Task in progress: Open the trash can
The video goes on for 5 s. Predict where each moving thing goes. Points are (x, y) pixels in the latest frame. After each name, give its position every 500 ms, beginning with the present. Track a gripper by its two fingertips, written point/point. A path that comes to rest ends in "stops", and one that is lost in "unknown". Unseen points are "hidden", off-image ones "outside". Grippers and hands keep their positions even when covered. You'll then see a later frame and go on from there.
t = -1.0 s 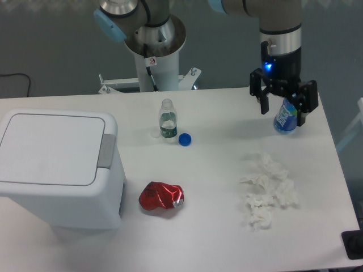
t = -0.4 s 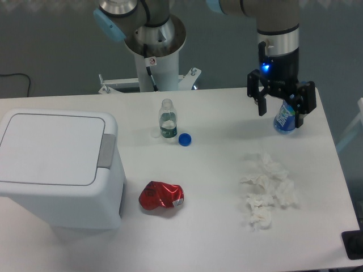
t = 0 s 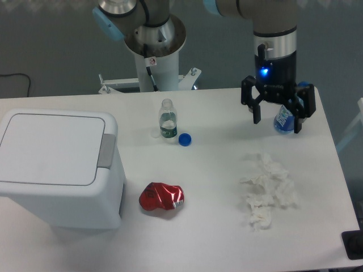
white trash can lid: (52, 149) (52, 149) (52, 149) (52, 149) (52, 149) (52, 149) (52, 149) (52, 149) (52, 149) (51, 148) (39, 139)
gripper: (296, 130)/(260, 121) (284, 142)/(242, 137) (254, 151)/(210, 145) (213, 154)/(168, 148) (173, 157)/(129, 151) (159, 159)/(116, 152) (155, 159)/(113, 152) stops

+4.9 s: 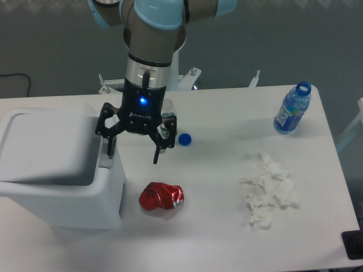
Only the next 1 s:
white trash can lid: (48, 143) (7, 125) (8, 129)
gripper: (154, 161)/(112, 154) (154, 161)/(112, 154) (178, 156)/(133, 149)

